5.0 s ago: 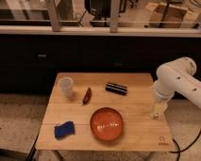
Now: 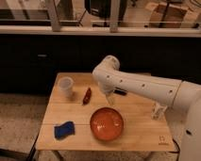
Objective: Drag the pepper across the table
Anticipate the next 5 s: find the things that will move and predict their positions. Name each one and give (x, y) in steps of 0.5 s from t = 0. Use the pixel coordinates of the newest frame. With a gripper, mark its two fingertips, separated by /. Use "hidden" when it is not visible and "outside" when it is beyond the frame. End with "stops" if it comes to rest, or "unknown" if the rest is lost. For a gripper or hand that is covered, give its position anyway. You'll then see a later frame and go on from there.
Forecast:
robot's right gripper: (111, 106)/(99, 90) (106, 107)/(94, 91) (105, 108)/(92, 93) (99, 109)/(87, 94) (100, 108)/(87, 94) (96, 108)/(83, 94) (97, 109)/(84, 96) (92, 105)/(83, 95) (92, 106)/(85, 99) (89, 103)/(86, 101) (91, 103)/(90, 102)

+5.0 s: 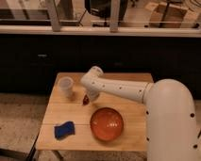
robot's right gripper: (91, 103)/(90, 102) (90, 105)/(87, 102) (90, 105)/(89, 104) (91, 106)/(89, 105) (89, 107)/(88, 106) (90, 109)/(89, 108) (90, 111)/(87, 108) (88, 112)/(86, 110) (89, 112)/(88, 111) stops

